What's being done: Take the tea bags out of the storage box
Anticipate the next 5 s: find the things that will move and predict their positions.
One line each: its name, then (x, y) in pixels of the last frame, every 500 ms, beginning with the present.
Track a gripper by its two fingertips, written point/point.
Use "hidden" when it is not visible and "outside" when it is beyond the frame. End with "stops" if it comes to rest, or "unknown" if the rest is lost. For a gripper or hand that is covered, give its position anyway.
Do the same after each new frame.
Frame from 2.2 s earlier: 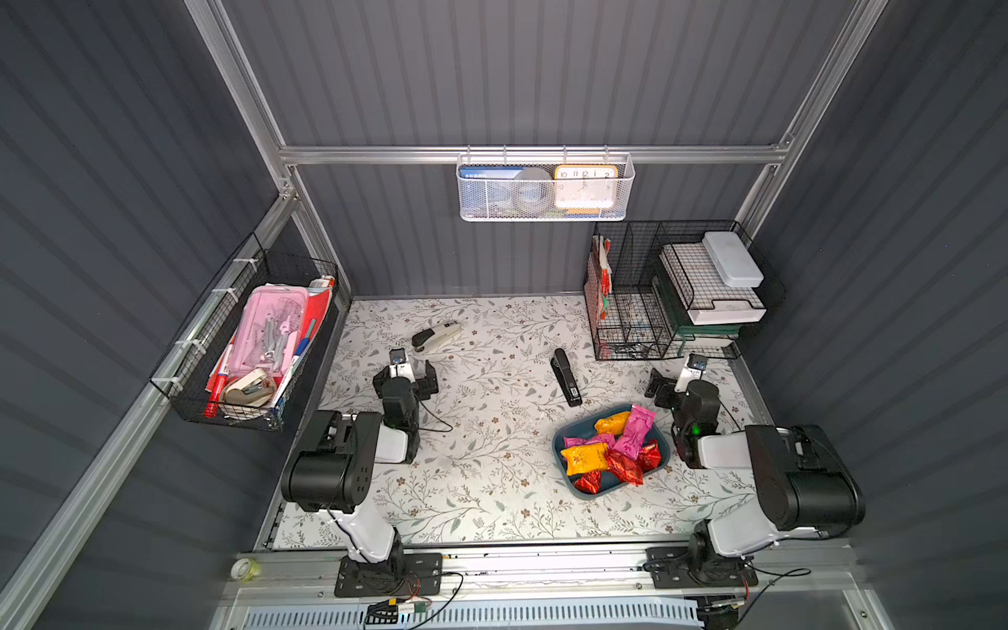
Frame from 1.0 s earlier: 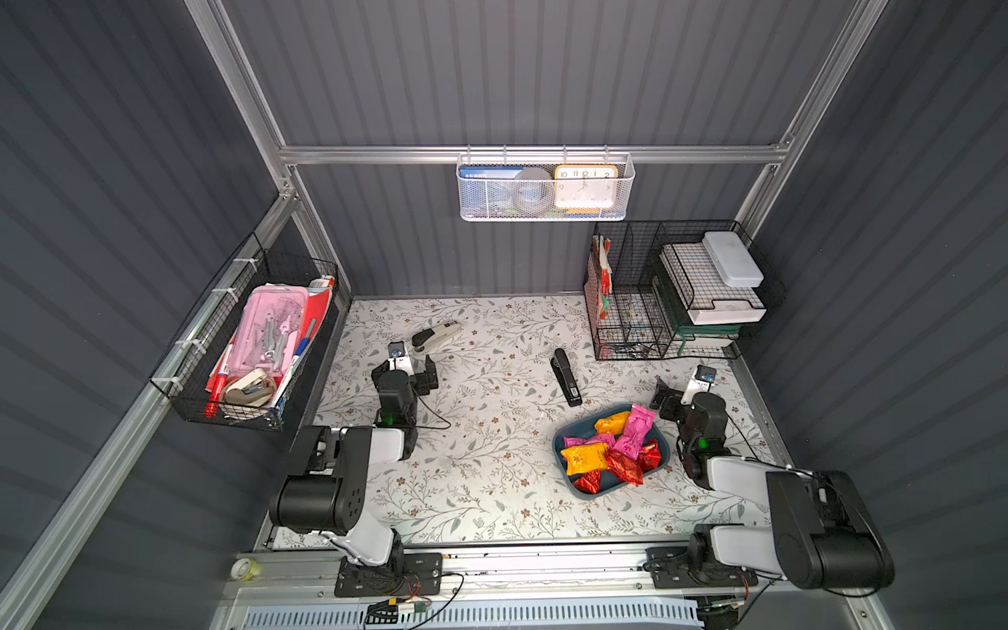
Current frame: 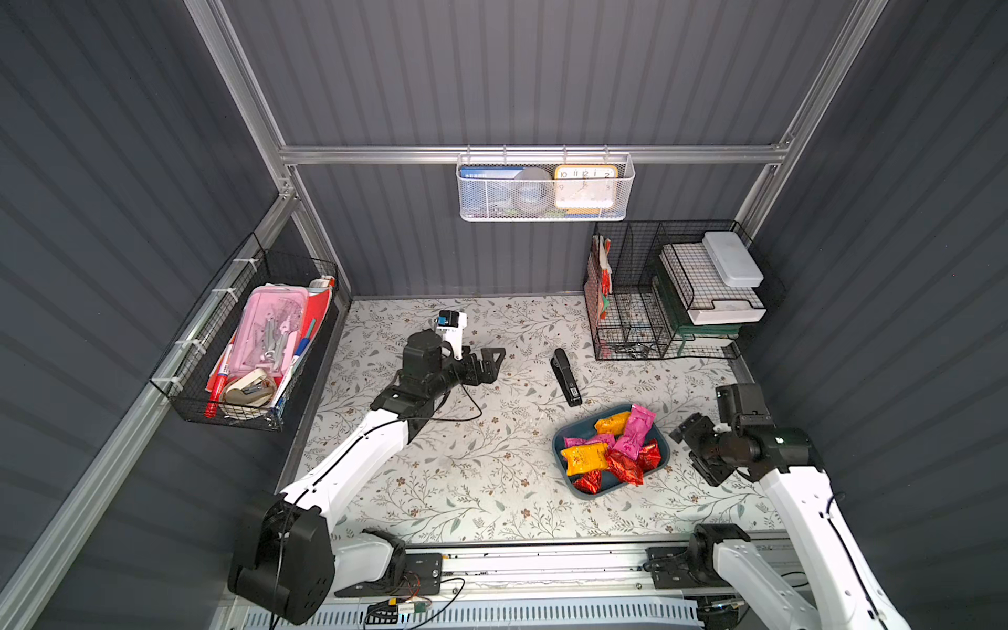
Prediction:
teal storage box: (611, 450) (611, 450) (611, 450) (605, 460) (565, 449) (523, 432) (510, 428) (504, 428) (498, 420) (495, 406) (495, 401)
pink tea bag: (635, 432) (635, 432) (635, 432) (625, 435) (578, 415) (527, 399) (510, 396) (502, 395) (495, 387) (489, 375) (487, 372)
pink tea bag: (589, 444) (589, 444) (589, 444) (582, 460) (543, 455) (505, 447) (493, 445) (487, 444) (482, 435) (480, 422) (481, 417)
yellow tea bag: (586, 458) (586, 458) (586, 458) (586, 476) (554, 472) (521, 457) (510, 452) (504, 450) (500, 439) (499, 423) (499, 418)
yellow tea bag: (613, 424) (613, 424) (613, 424) (599, 434) (551, 424) (505, 414) (492, 413) (487, 413) (480, 401) (476, 388) (475, 384)
red tea bag: (587, 482) (587, 482) (587, 482) (591, 498) (566, 493) (536, 473) (527, 467) (521, 465) (516, 455) (515, 437) (515, 430)
red tea bag: (624, 468) (624, 468) (624, 468) (624, 474) (590, 455) (547, 433) (533, 426) (526, 424) (521, 410) (516, 392) (514, 387)
red tea bag: (649, 457) (649, 457) (649, 457) (643, 457) (601, 429) (550, 408) (535, 404) (528, 403) (520, 394) (511, 379) (508, 375)
robot's left gripper: (469, 347)/(502, 351) (472, 354)/(504, 354) (472, 362)/(502, 363) (470, 367)/(495, 368) (468, 385)/(488, 386) (473, 399)/(490, 401) (460, 417)/(476, 418) (465, 428)/(476, 429) (465, 428)/(468, 428) (463, 413)/(464, 413) (456, 403)/(475, 402)
robot's right gripper: (671, 433)/(694, 460) (655, 471)/(664, 488) (648, 466)/(655, 477) (647, 474)/(649, 476) (616, 449)/(618, 451) (561, 416)/(563, 417) (540, 411)/(542, 411) (541, 386)/(556, 391) (563, 390)/(576, 394) (542, 382)/(554, 384) (504, 367)/(517, 365)

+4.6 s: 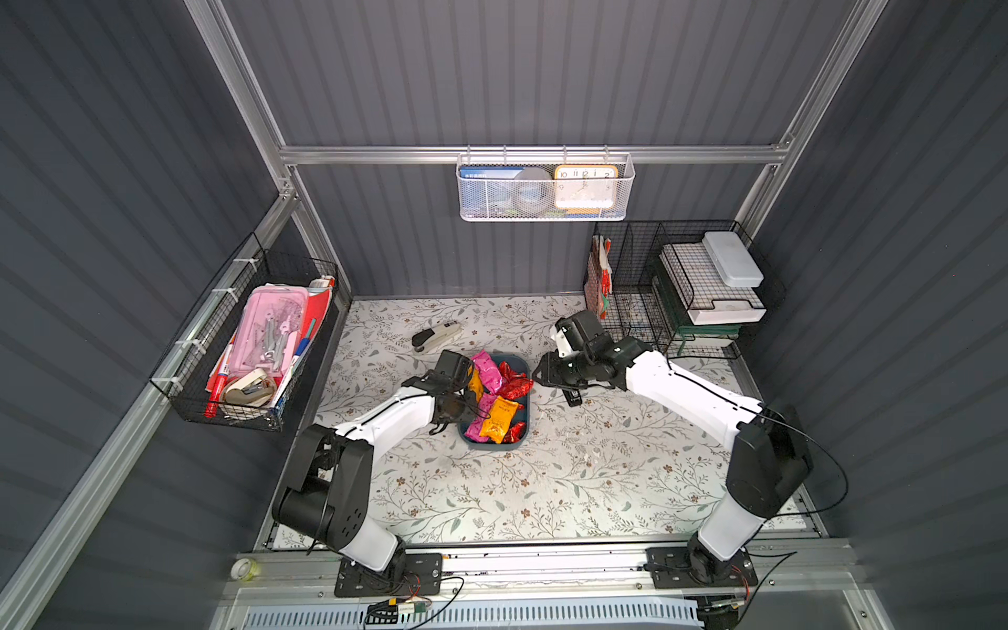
pink tea bag: (488, 372) (486, 372) (485, 372) (485, 372) (482, 366) (484, 351) (518, 375) (560, 432) (560, 451) stops
robot's left gripper: (462, 410)/(464, 410) (456, 400)/(474, 398) (442, 409)/(457, 402) (441, 412)/(455, 403) (439, 409)/(453, 400) (439, 410)/(453, 401) (442, 410)/(456, 402) (448, 404)/(462, 397) (450, 413)/(466, 406) (451, 412)/(469, 405) (475, 401)/(491, 400)
robot's right gripper: (533, 378)/(547, 379) (497, 364)/(510, 361) (488, 373)/(498, 369) (489, 373)/(493, 372) (489, 372)/(489, 372) (483, 346)/(483, 346) (526, 363)/(526, 363) (568, 437)/(568, 437) (560, 455)/(564, 455) (550, 440)/(563, 440) (546, 425)/(560, 426)

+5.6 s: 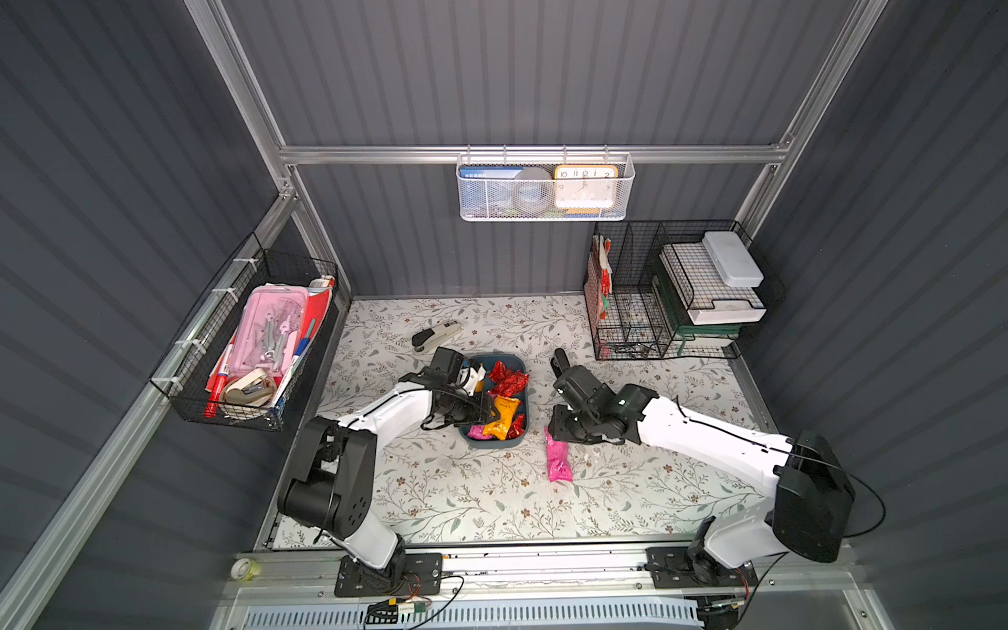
teal storage box: (495, 400) (495, 400) (495, 400) (495, 400) (495, 400) (468, 397) stops
pink tea bag: (482, 417) (479, 417) (479, 417) (479, 417) (479, 417) (452, 413) stops
yellow tea bag: (501, 417) (500, 417) (495, 414) (486, 397) (473, 378) (463, 383) (484, 384) (514, 393) (539, 400) stops
yellow tea bag: (476, 383) (476, 383) (476, 383) (476, 381) (476, 381) (454, 376) (457, 376) (456, 376) (455, 376) hidden (455, 376)
red tea bag: (515, 427) (515, 427) (515, 427) (515, 427) (513, 427) (484, 425) stops
red tea bag: (510, 384) (505, 384) (505, 383) (506, 383) (504, 384) (485, 383) (484, 386) (483, 386) (482, 386) hidden (482, 386)
red tea bag: (502, 373) (502, 373) (502, 373) (502, 373) (501, 373) (482, 372) (482, 372) (482, 372) (482, 372) hidden (482, 372)
robot's left gripper: (483, 418)/(498, 418) (491, 416)/(495, 416) (487, 416)/(487, 416) (477, 398)/(478, 398) (464, 382)/(464, 382) (455, 388)/(455, 388) (474, 388)/(474, 388) (525, 400)/(525, 400) (530, 401)/(535, 401) (519, 383)/(535, 382) (431, 365)/(450, 357)
robot's right gripper: (550, 429)/(563, 430) (550, 429)/(563, 430) (549, 429)/(562, 430) (526, 405)/(541, 409) (515, 397)/(526, 402) (491, 396)/(501, 401) (542, 382)/(553, 388) (577, 385)/(589, 392) (586, 398)/(599, 405) (585, 402)/(598, 408) (526, 407)/(540, 410)

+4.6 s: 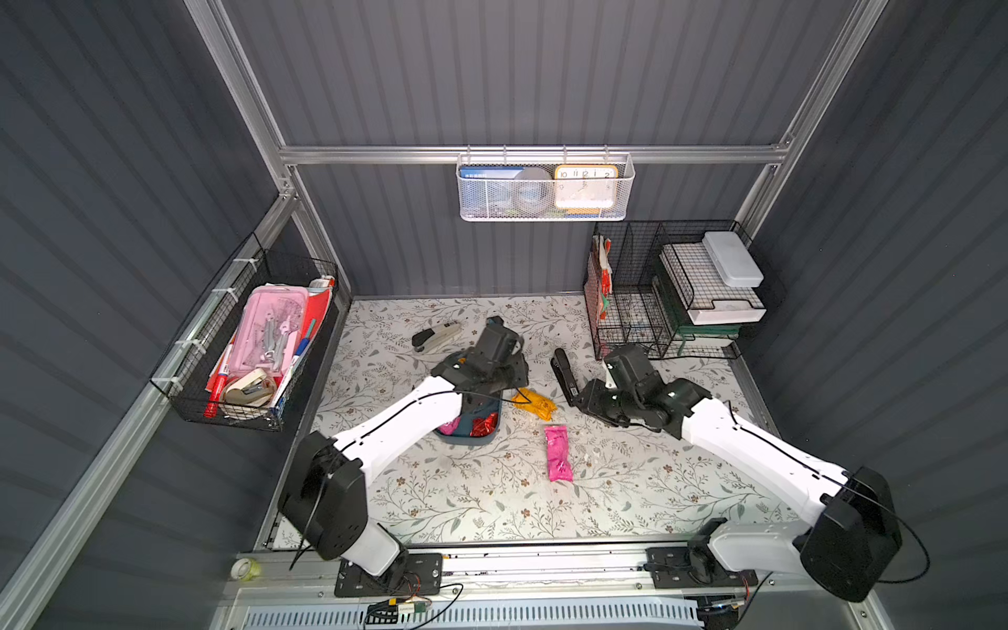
pink tea bag: (452, 413) (452, 413) (452, 413) (461, 413) (470, 416) (472, 416) (473, 416) (472, 416) (470, 417) (475, 415) (538, 412)
robot's left gripper: (511, 369)/(527, 367) (422, 375)/(447, 365) (426, 404)/(452, 394) (441, 418)/(453, 412) (450, 419)/(455, 416) (449, 422)/(456, 417) (449, 425)/(454, 422) (452, 423)/(455, 422) (446, 428)/(455, 422) (426, 421)/(444, 407) (428, 420)/(446, 407)
robot's right gripper: (576, 402)/(589, 407) (521, 407)/(534, 410) (527, 414)/(540, 417) (522, 413)/(536, 415) (492, 405)/(505, 408) (470, 417)/(482, 419) (473, 415)/(484, 415) (471, 418)/(478, 418) (471, 419)/(471, 419) (470, 408)/(470, 408) (537, 412)/(537, 412)

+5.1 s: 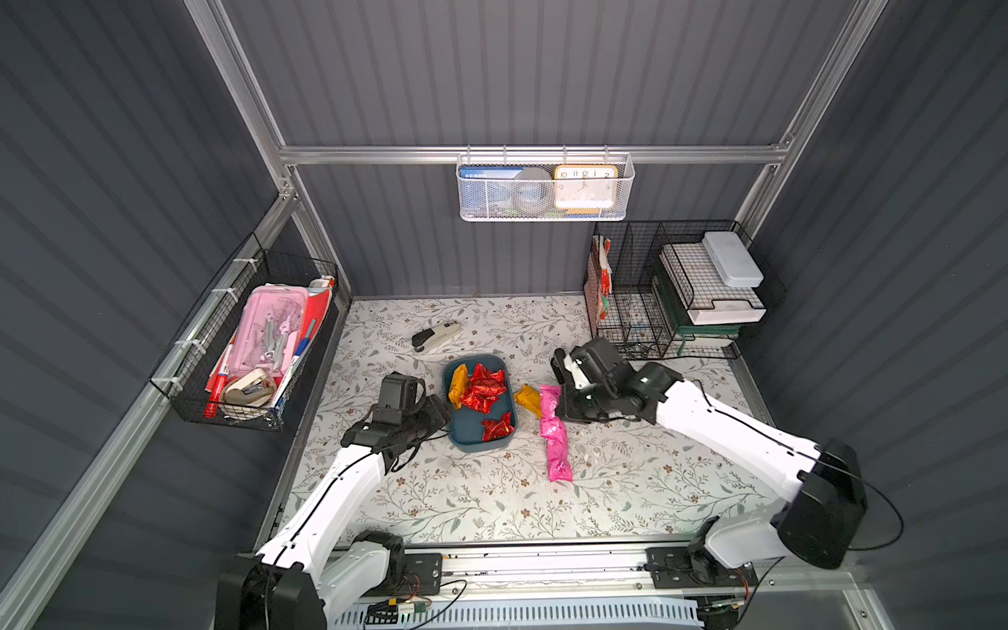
pink tea bag: (551, 411) (580, 442) (586, 453) stops
red tea bag: (498, 428) (498, 428) (498, 428) (498, 428) (498, 428) (496, 429) (494, 430) (489, 430) (480, 418) (513, 415) (584, 421)
robot's left gripper: (429, 420)/(447, 408) (435, 421)/(451, 411) (435, 421)/(452, 412) (435, 420)/(453, 411) (437, 424)/(453, 416) (437, 432)/(452, 423) (425, 438)/(439, 425) (422, 441)/(436, 427) (423, 439)/(436, 425) (426, 431)/(440, 419) (429, 414)/(444, 404)
robot's right gripper: (553, 412)/(553, 412) (594, 445)/(594, 445) (586, 451)/(593, 450) (564, 431)/(574, 430) (496, 415)/(506, 412) (494, 430)/(499, 418) (494, 437)/(495, 424) (496, 431)/(496, 430) (488, 421)/(488, 421) (513, 412)/(513, 412) (600, 424)/(600, 424)

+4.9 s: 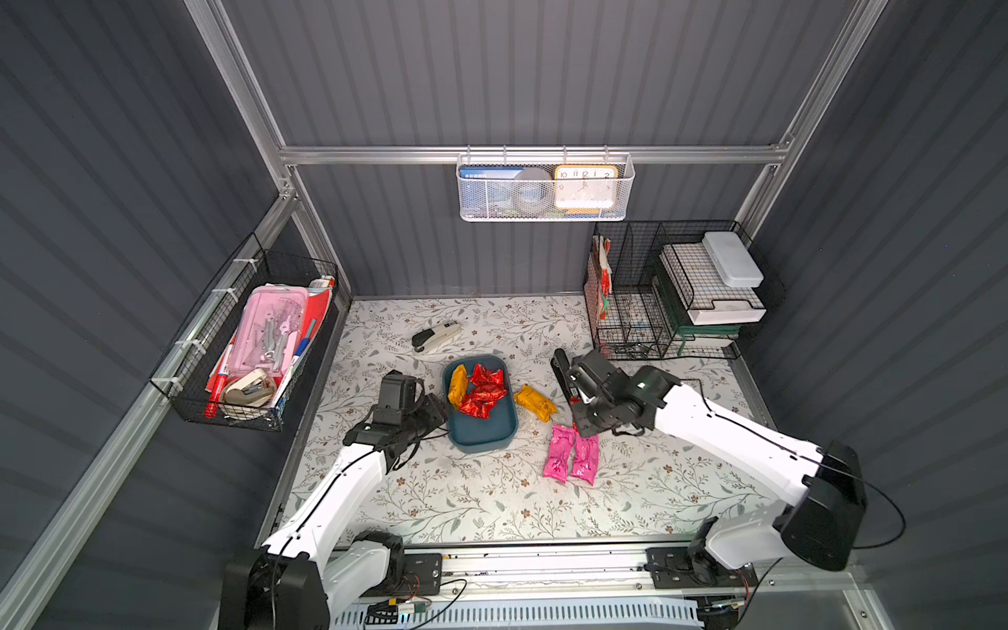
yellow tea bag: (458, 386) (458, 386) (458, 386) (458, 386) hidden hidden hidden hidden (469, 430) hidden hidden
red tea bag: (576, 413) (614, 452) (622, 465) stops
red tea bag: (482, 400) (482, 400) (482, 400) (484, 401) (489, 402) (489, 403) (487, 405) (484, 413) (511, 410) (533, 443) (529, 457)
robot's left gripper: (428, 416)/(444, 406) (429, 396)/(445, 386) (453, 395)/(469, 385) (468, 403)/(483, 392) (471, 409)/(482, 400) (477, 408)/(482, 403) (473, 404)/(473, 404) (468, 399)/(468, 399) (498, 404)/(498, 404) (540, 437)/(540, 437) (529, 444)/(538, 449)
robot's right gripper: (582, 418)/(582, 418) (614, 444)/(614, 444) (619, 459)/(625, 458) (613, 438)/(627, 437) (610, 434)/(623, 434) stops

